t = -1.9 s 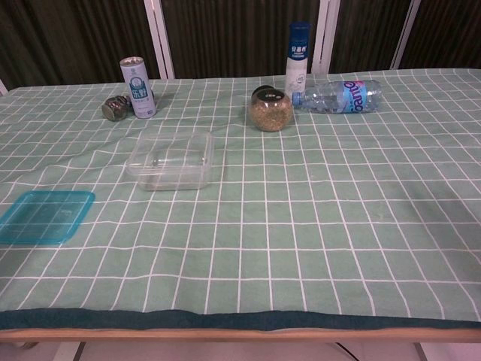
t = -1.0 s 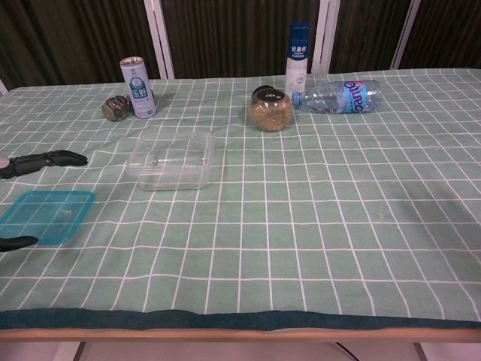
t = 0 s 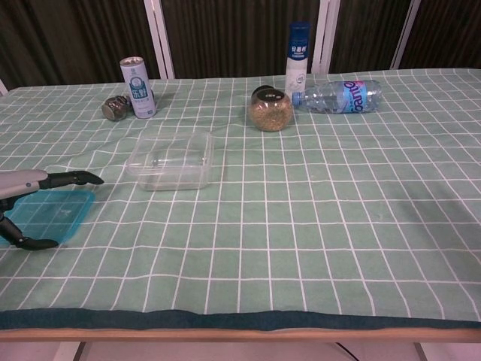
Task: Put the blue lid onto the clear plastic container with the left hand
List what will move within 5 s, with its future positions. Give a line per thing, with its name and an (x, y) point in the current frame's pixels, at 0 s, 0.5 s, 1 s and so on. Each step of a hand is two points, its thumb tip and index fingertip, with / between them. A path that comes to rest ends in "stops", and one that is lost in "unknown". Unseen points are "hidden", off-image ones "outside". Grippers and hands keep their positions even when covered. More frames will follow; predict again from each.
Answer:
blue plastic lid: (44, 217) (44, 217) (44, 217) (43, 215) (42, 214) (44, 215) (44, 193) (61, 141) (119, 124) (168, 137) (175, 142)
left robot hand: (58, 244)/(104, 182) (57, 245)/(104, 186) (55, 244)/(102, 188) (53, 243)/(99, 188) (54, 242)/(98, 187) (56, 243)/(101, 188) (56, 221)/(101, 167) (76, 166)/(120, 115) (142, 145)/(171, 106) (196, 159)/(215, 121) (205, 165)/(222, 125)

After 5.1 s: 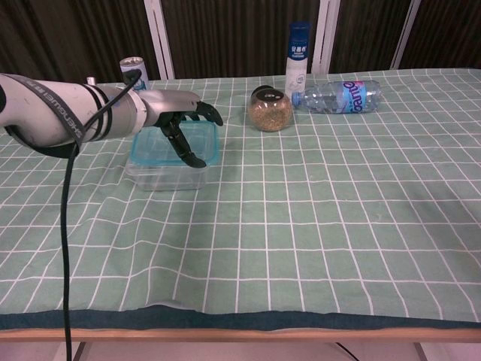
blue plastic lid: (174, 142) (169, 149) (164, 153) (166, 154) (168, 153) stops
left robot hand: (205, 165)/(222, 125) (198, 170)/(217, 131) (192, 173)/(212, 135) (194, 175)/(215, 133) (192, 169)/(216, 121) (185, 157)/(215, 105) (155, 147)/(188, 109) (143, 145)/(176, 115) (141, 151)/(172, 123) (142, 157)/(174, 129) (142, 159)/(177, 131)

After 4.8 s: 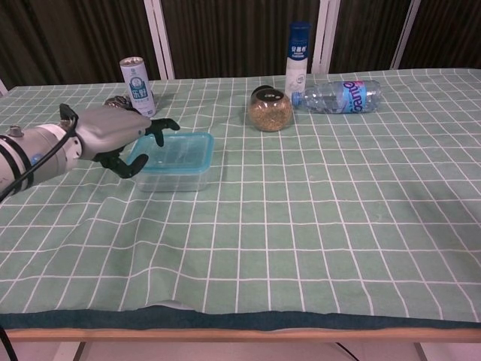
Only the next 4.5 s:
left robot hand: (146, 156)/(180, 129) (136, 164)/(173, 134) (134, 170)/(173, 140) (133, 175)/(172, 145) (134, 179)/(172, 149) (135, 181)/(174, 151) (135, 183)/(174, 153) (136, 182)/(174, 153) (126, 148)/(168, 104) outside

